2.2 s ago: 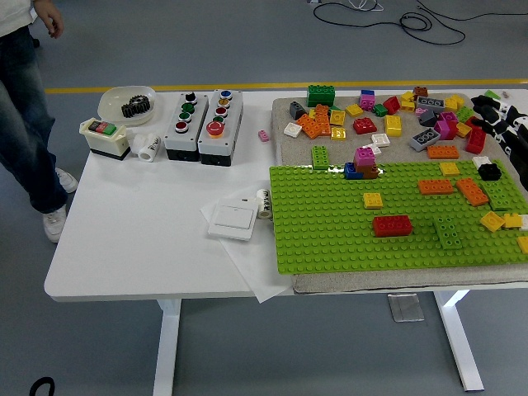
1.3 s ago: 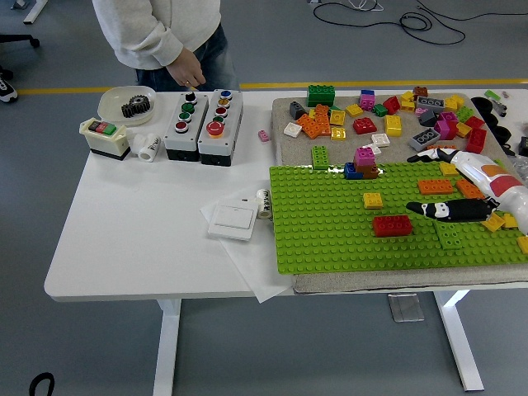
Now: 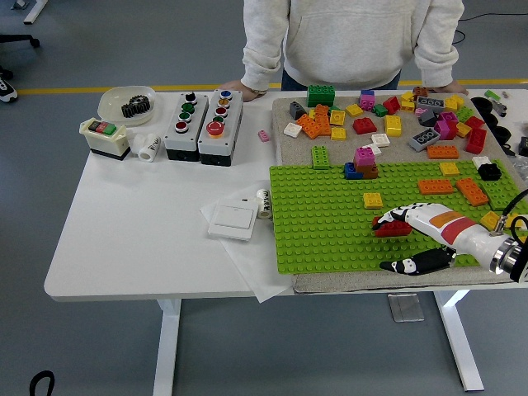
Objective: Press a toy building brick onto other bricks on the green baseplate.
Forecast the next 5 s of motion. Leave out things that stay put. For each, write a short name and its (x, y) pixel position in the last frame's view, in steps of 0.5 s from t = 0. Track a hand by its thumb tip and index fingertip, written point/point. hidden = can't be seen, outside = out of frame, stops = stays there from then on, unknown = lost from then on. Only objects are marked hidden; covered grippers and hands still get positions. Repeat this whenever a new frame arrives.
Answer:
right robot hand: (380, 265)/(372, 229) (383, 266)/(378, 232) (387, 266)/(383, 234) (387, 268)/(384, 237) (387, 270)/(383, 239) (386, 270)/(382, 239) (385, 266)/(381, 235) (382, 241)/(380, 209) (374, 213)/(375, 172) (367, 207)/(369, 172) (365, 210)/(369, 182)

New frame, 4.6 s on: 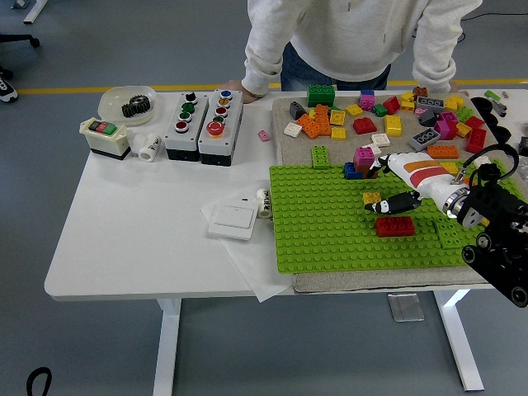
small yellow square brick: (372, 200) (372, 200) (372, 200) (372, 200) (371, 200) (370, 198) (370, 193) (375, 198) (383, 213) (382, 220) (384, 220)
right robot hand: (365, 207)/(368, 176) (365, 211)/(370, 185) (365, 211)/(372, 188) (365, 209)/(373, 191) (365, 208)/(373, 193) (363, 205)/(372, 191) (363, 201)/(372, 185) (370, 207)/(376, 190) (379, 222)/(383, 203) (379, 229)/(382, 210) (382, 229)/(383, 210)

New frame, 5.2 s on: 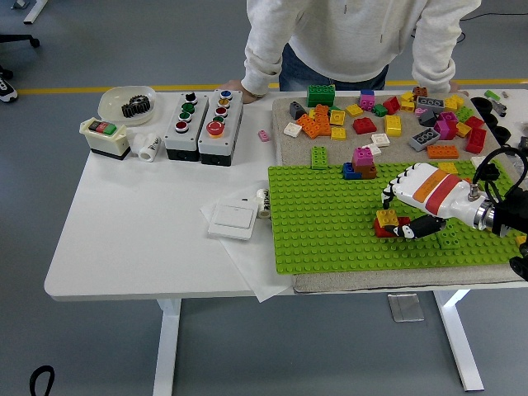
right robot hand: (384, 227)/(386, 209) (389, 229)/(390, 211) (387, 230)/(388, 212) (385, 230)/(387, 212) (385, 232)/(386, 213) (384, 233)/(386, 214) (386, 232)/(385, 212) (387, 232)/(385, 211) (387, 236)/(382, 212) (384, 239)/(373, 205) (381, 239)/(366, 190)

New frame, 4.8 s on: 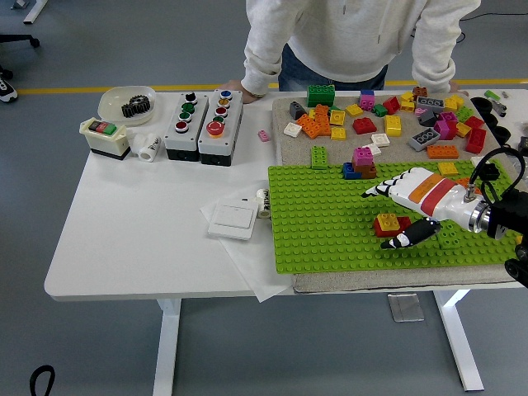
right robot hand: (380, 246)/(361, 196) (382, 229)/(373, 180) (385, 233)/(381, 199) (381, 250)/(378, 227) (380, 255)/(376, 234) stops
human hand on the right: (429, 92)/(451, 92) (429, 92)/(451, 92) (429, 92)/(451, 92) (429, 92)/(451, 92) (429, 92)/(451, 92) (429, 92)/(451, 92) (429, 92)/(451, 92) (442, 80)/(458, 82) (440, 84)/(449, 89) (380, 142)/(390, 165) (381, 145)/(392, 166)

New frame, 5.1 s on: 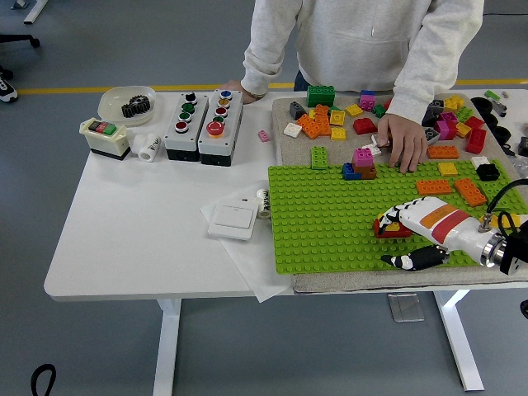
right robot hand: (381, 257)/(379, 236) (379, 259)/(374, 235) (376, 260)/(373, 234) (376, 259)/(373, 234) (378, 253)/(374, 225) (383, 230)/(380, 202) (403, 168)/(410, 126) (441, 112)/(451, 63) (497, 59)/(460, 56) (526, 40)/(483, 36) (526, 45)/(476, 43)
human hand on the left: (246, 101)/(219, 90) (246, 101)/(219, 90) (246, 101)/(219, 90) (246, 101)/(219, 90) (246, 101)/(219, 90) (237, 90)/(224, 91) (154, 32)/(149, 39) outside outside outside outside
human hand on the right: (381, 145)/(392, 166) (380, 145)/(392, 166) (380, 145)/(392, 166) (380, 145)/(392, 166) (393, 133)/(394, 162) (395, 97)/(392, 116) outside outside outside outside outside

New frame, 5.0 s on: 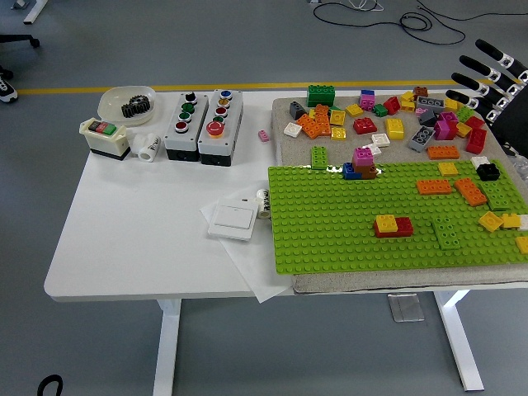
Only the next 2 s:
right robot hand: (526, 45)/(476, 43) (526, 45)/(474, 45) (526, 44)/(468, 51) (526, 44)/(463, 57) (526, 44)/(459, 61)

